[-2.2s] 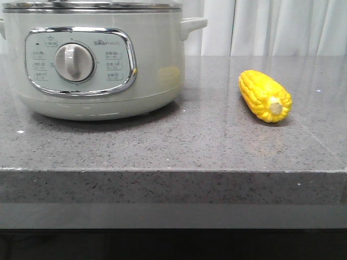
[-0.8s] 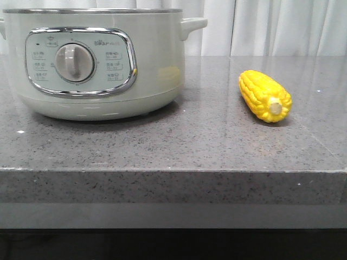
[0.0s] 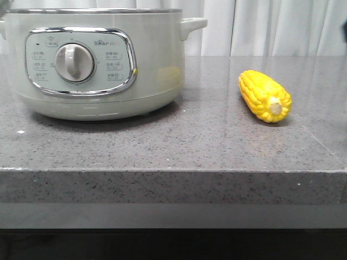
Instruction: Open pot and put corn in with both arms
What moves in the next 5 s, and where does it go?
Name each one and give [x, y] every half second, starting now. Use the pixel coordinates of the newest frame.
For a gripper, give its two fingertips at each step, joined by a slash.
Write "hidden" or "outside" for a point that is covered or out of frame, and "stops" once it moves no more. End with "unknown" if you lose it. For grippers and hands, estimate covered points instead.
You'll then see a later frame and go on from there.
glass pot lid with steel rim: [2, 6] hidden hidden [1, 3] [1, 3] [1, 3] [1, 2] hidden hidden hidden [90, 2]
yellow corn cob: [264, 96] [264, 91] [265, 77] [208, 20] [115, 4] hidden hidden hidden hidden hidden hidden
robot's right gripper: outside [263, 69]/[295, 78] [259, 74]/[281, 81] outside outside/[140, 5] outside outside outside outside stops

